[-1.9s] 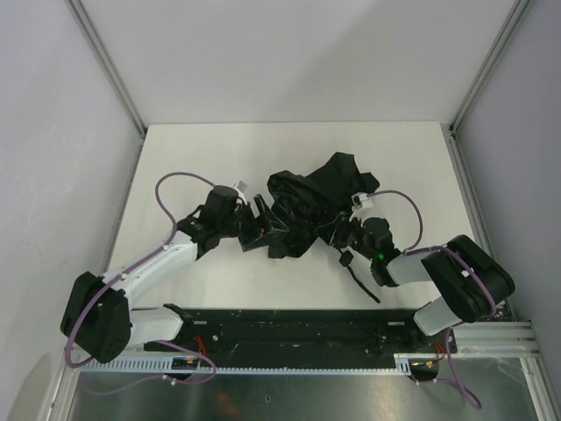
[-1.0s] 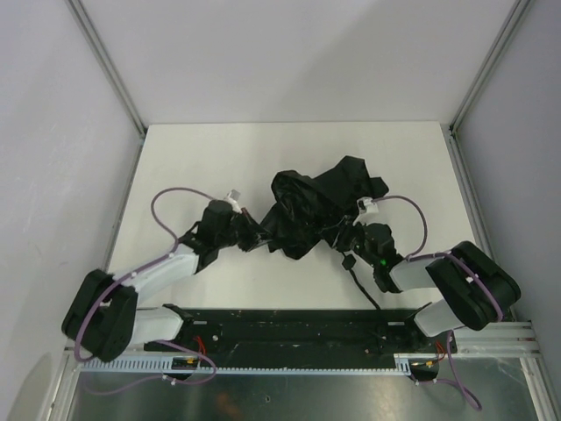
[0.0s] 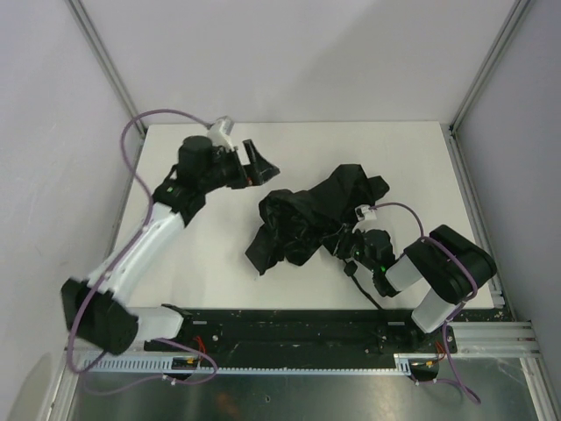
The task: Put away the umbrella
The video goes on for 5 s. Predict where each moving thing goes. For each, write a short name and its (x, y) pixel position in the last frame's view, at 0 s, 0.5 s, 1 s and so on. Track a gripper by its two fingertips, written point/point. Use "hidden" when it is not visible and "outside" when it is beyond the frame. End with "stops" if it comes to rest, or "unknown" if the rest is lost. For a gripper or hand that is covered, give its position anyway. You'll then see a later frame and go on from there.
black folding umbrella: (315, 217) (315, 218) (311, 222) (308, 225) (309, 225) (310, 223) (310, 216) (304, 217) (298, 204) (300, 193) (312, 182)
robot's left gripper: (254, 173)/(277, 170) (273, 218)/(273, 218) (266, 248)/(266, 248) (270, 249)/(270, 249) (272, 250)/(272, 250) (272, 252)/(272, 252) (267, 245)/(267, 245) (267, 243)/(267, 243) (266, 220)/(266, 220) (255, 218)/(266, 218) (243, 201)/(257, 208)
robot's right gripper: (321, 237)/(325, 237) (320, 238)/(324, 238) (318, 241)/(327, 240) (315, 237)/(338, 229) (306, 250)/(327, 236) (301, 252)/(322, 235) (302, 237)/(306, 234) (305, 240)/(309, 239) (288, 223)/(288, 223) (294, 218)/(293, 217) (313, 202)/(317, 199)

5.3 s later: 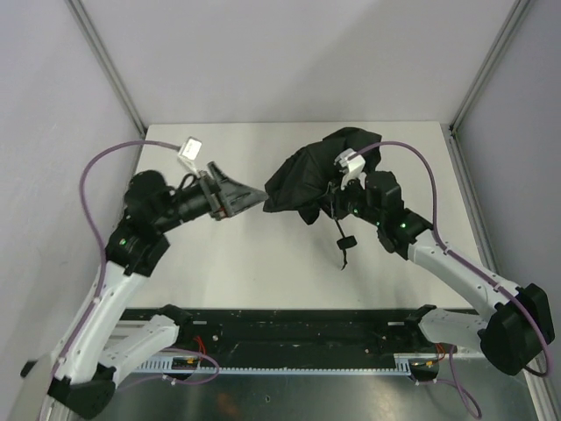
black folding umbrella: (321, 176) (316, 179) (315, 183) (314, 187) (316, 172) (316, 147) (321, 133) (323, 153) (304, 181) (292, 195) (287, 196)
robot's left gripper: (257, 198)/(269, 193) (291, 190)/(308, 171) (284, 197)/(300, 176) (288, 199)/(306, 178) (296, 191)/(303, 185) (284, 164)/(290, 164) (296, 147)/(301, 148) (308, 164)/(312, 162) (291, 205)/(294, 201) (279, 226)/(280, 220) (271, 226)/(272, 219)
robot's right gripper: (316, 199)/(320, 195) (308, 205)/(313, 200) (307, 209)/(312, 204) (302, 216)/(306, 212) (298, 221)/(302, 216) (307, 222)/(324, 212) (306, 191)/(329, 179) (318, 191)/(344, 183) (290, 225)/(307, 208) (283, 242)/(291, 220) (276, 230)/(277, 223)

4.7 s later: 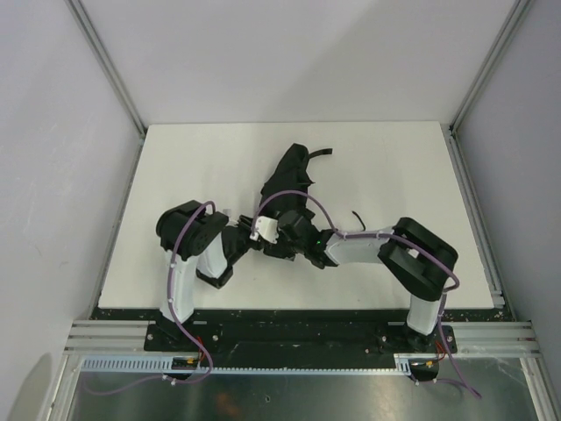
black folding umbrella: (290, 198) (285, 195) (287, 194) (286, 202) (285, 218) (285, 220) (285, 221) (292, 217) stops
robot's left gripper: (277, 228)/(278, 221) (269, 226)/(270, 220) (252, 228)/(256, 207) (229, 226)/(237, 208) (244, 249)/(253, 225) (251, 245)/(259, 222) (256, 236)/(257, 232) (260, 229)/(260, 229) (261, 229)/(261, 229) (259, 226)/(259, 226) (247, 239)/(262, 217)
robot's right gripper: (281, 246)/(288, 224) (275, 228)/(275, 227) (275, 230)/(276, 228) (271, 235)/(272, 233) (264, 245)/(265, 245) (264, 249)/(265, 248) (265, 247)/(266, 246) (261, 244)/(278, 233) (266, 248)/(279, 225) (272, 232)/(273, 231) (264, 237)/(266, 236)

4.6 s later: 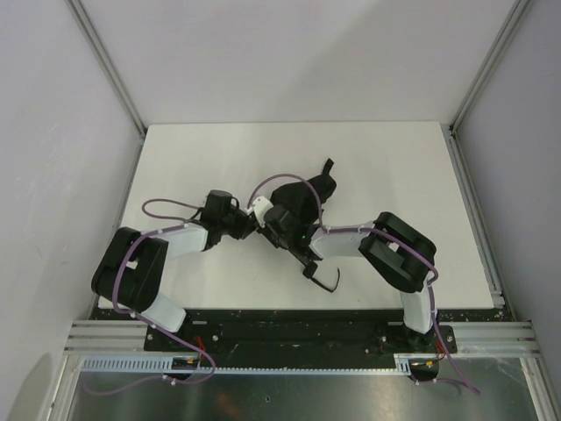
black folding umbrella: (297, 212) (295, 218) (293, 225) (292, 230) (292, 232) (292, 232) (290, 234) (291, 234) (292, 233) (289, 230) (286, 226)
robot's left gripper: (256, 227)/(259, 222) (247, 242)/(262, 220) (261, 239)/(264, 235) (263, 240)/(268, 233) (262, 240)/(267, 233) (262, 240)/(267, 234) (261, 242)/(266, 236) (261, 243)/(266, 236) (262, 243)/(267, 236) (260, 239)/(265, 232) (249, 240)/(267, 220)
robot's right gripper: (270, 232)/(272, 230) (262, 242)/(264, 241) (263, 244)/(265, 245) (261, 243)/(272, 242) (306, 213)/(317, 211) (306, 229)/(312, 228) (282, 246)/(282, 246) (278, 249)/(291, 242) (265, 258)/(281, 238) (271, 247)/(275, 243) (263, 244)/(267, 242)

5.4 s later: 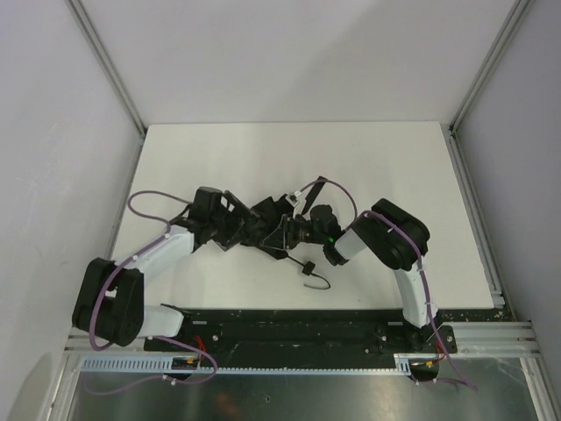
robot's left gripper: (241, 238)/(257, 216) (253, 246)/(263, 230) (260, 240)/(264, 234) (260, 240)/(265, 234) (259, 239)/(263, 233) (251, 237)/(267, 222) (238, 236)/(256, 217) (259, 246)/(275, 228) (272, 237)/(276, 232) stops
robot's right gripper: (263, 245)/(266, 244) (263, 247)/(266, 247) (262, 250)/(274, 246) (262, 254)/(278, 234) (265, 242)/(268, 239) (262, 242)/(268, 238) (265, 241)/(268, 240) (265, 245)/(268, 244) (269, 242)/(274, 241) (271, 248)/(290, 234) (272, 244)/(282, 233)

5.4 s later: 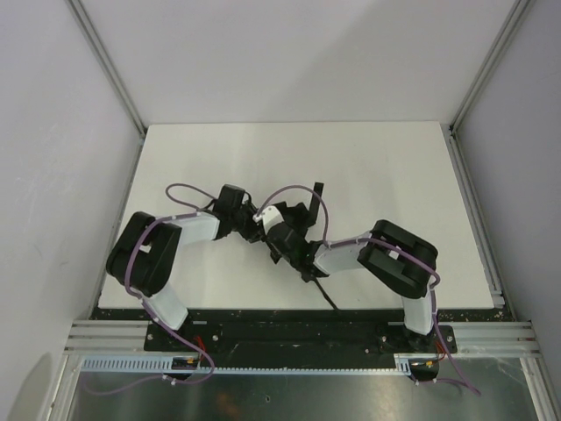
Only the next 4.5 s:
robot's left gripper: (269, 235)/(275, 229) (258, 234)/(277, 217) (269, 230)/(276, 224) (272, 232)/(278, 226) (272, 233)/(278, 227) (266, 233)/(281, 219) (263, 235)/(281, 221) (272, 232)/(279, 226) stops
robot's right gripper: (271, 240)/(276, 236) (269, 238)/(274, 236) (271, 239)/(274, 239) (269, 248)/(287, 239) (270, 239)/(283, 229) (273, 235)/(280, 232) (270, 237)/(274, 236) (271, 237)/(277, 238) (274, 246)/(294, 233) (275, 235)/(281, 231)

